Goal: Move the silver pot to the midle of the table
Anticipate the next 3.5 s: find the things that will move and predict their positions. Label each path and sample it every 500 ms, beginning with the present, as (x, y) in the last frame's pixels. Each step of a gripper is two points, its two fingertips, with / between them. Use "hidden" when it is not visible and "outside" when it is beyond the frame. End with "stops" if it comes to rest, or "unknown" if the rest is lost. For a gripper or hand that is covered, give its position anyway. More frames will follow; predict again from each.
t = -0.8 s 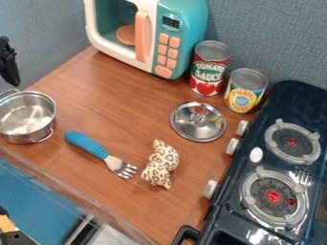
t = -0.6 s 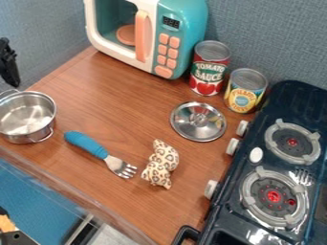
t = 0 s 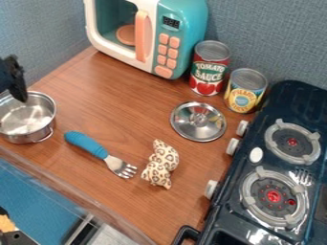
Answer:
silver pot: (26, 117) (27, 116) (33, 112) (46, 110) (58, 104) (106, 84) (132, 92) (139, 100)
black robot gripper: (25, 102)/(0, 124) (27, 116)/(3, 137) (24, 125)/(13, 136) (27, 125)/(21, 131) (38, 111)/(33, 117) (86, 90)/(80, 95) (113, 99)/(107, 103) (120, 108)/(113, 113)

